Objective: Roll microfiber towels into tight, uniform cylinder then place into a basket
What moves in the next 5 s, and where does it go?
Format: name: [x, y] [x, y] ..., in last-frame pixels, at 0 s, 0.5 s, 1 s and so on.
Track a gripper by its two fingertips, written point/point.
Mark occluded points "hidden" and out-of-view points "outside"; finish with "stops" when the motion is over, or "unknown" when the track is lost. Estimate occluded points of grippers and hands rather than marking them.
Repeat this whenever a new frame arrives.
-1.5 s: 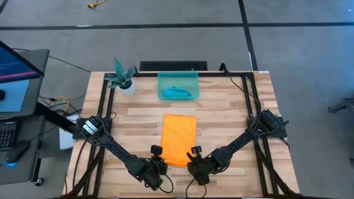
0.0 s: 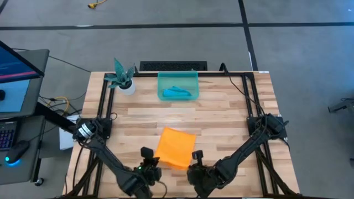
orange microfiber towel: [175, 148] [176, 146] [178, 144] [178, 144] [177, 143] [177, 143] [178, 143] [178, 143] [178, 143] [178, 143] [181, 143]
robot's left gripper: [159, 157]/[159, 158] [162, 140]/[162, 141] [164, 135]/[164, 135] [165, 135]/[165, 136] [162, 136]/[162, 140] [161, 138]/[162, 141] [162, 138]/[162, 142] [166, 143]/[166, 147] [167, 144]/[167, 148] [165, 146]/[165, 150] [161, 147]/[160, 151]
robot's right gripper: [188, 169]/[188, 169] [191, 150]/[191, 150] [193, 144]/[193, 144] [193, 143]/[193, 143] [192, 140]/[192, 140] [191, 141]/[192, 138] [197, 142]/[199, 137] [185, 161]/[186, 157] [183, 156]/[183, 154] [189, 156]/[189, 155] [193, 155]/[193, 154]

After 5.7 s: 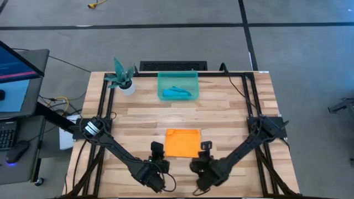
robot's left gripper: [164, 151]/[164, 155] [170, 155]/[169, 159] [169, 156]/[169, 160] [169, 156]/[169, 160] [169, 156]/[169, 160] [168, 158]/[167, 163] [169, 154]/[169, 158] [170, 154]/[169, 159] [170, 152]/[170, 156] [168, 150]/[168, 154] [168, 154]/[168, 154]
robot's right gripper: [198, 153]/[198, 152] [215, 147]/[215, 147] [221, 141]/[221, 141] [216, 145]/[216, 144] [200, 163]/[200, 162] [193, 167]/[193, 165] [198, 166]/[198, 164] [198, 162]/[198, 157] [198, 160]/[197, 154] [196, 157]/[196, 151] [195, 153]/[195, 152]

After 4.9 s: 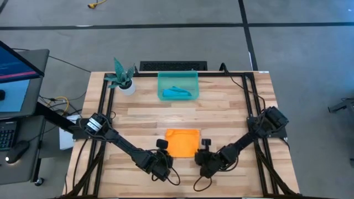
orange microfiber towel: [183, 143] [182, 150] [183, 155] [185, 148] [187, 143] [190, 142] stops
robot's left gripper: [168, 153]/[168, 154] [167, 158]/[167, 158] [166, 159]/[166, 159] [166, 143]/[166, 143] [169, 136]/[169, 136] [170, 137]/[170, 137] stops
robot's right gripper: [196, 154]/[196, 152] [194, 163]/[194, 163] [193, 172]/[193, 171] [191, 166]/[191, 166] [191, 165]/[191, 165] [193, 164]/[193, 162] [192, 165]/[192, 161] [189, 156]/[189, 153] [192, 153]/[193, 150] [193, 156]/[194, 153] [195, 156]/[195, 153]

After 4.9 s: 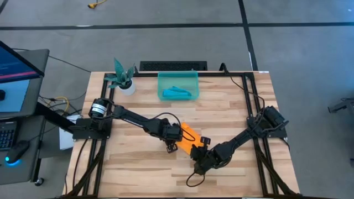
robot's left gripper: [170, 135]/[171, 139] [170, 135]/[171, 139] [178, 146]/[178, 149] [178, 138]/[179, 141] [175, 135]/[176, 138] [174, 134]/[175, 138] [169, 141]/[171, 144] stops
robot's right gripper: [195, 156]/[195, 153] [195, 156]/[195, 154] [195, 156]/[195, 154] [195, 156]/[195, 154] [195, 156]/[195, 154] [195, 157]/[195, 154] [196, 157]/[198, 152] [197, 156]/[198, 151] [200, 157]/[201, 154] [201, 163]/[201, 159] [199, 160]/[199, 153]

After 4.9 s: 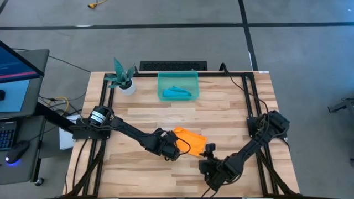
orange microfiber towel: [188, 142] [188, 140] [187, 141] [186, 142] [186, 142] [186, 142] [186, 142] [186, 144] [185, 150] [183, 156] [185, 155]
robot's left gripper: [168, 144]/[170, 146] [168, 143]/[170, 146] [169, 143]/[170, 147] [161, 145]/[161, 148] [163, 151]/[163, 155] [171, 150]/[170, 157] [172, 143]/[171, 150] [171, 145]/[171, 149] [168, 154]/[168, 154] [165, 159]/[165, 160] [167, 149]/[167, 150]
robot's right gripper: [199, 161]/[199, 153] [199, 155]/[199, 148] [200, 151]/[200, 150] [200, 151]/[200, 150] [199, 152]/[200, 151] [199, 152]/[200, 151] [199, 152]/[199, 151] [200, 153]/[200, 152] [198, 163]/[198, 162] [197, 175]/[197, 174] [197, 175]/[197, 174]

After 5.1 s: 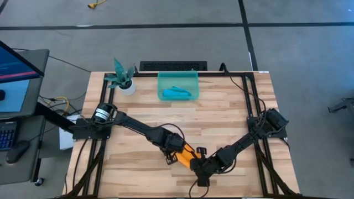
robot's left gripper: [167, 148]/[168, 148] [166, 147]/[166, 147] [166, 147]/[166, 147] [166, 147]/[167, 147] [166, 147]/[167, 147] [166, 146]/[167, 148] [166, 145]/[166, 148] [164, 142]/[165, 145] [172, 152]/[172, 155] [174, 141]/[174, 144] [171, 147]/[172, 149]
robot's right gripper: [197, 174]/[197, 173] [202, 174]/[202, 170] [191, 170]/[190, 167] [191, 156]/[191, 154] [193, 160]/[194, 157] stops

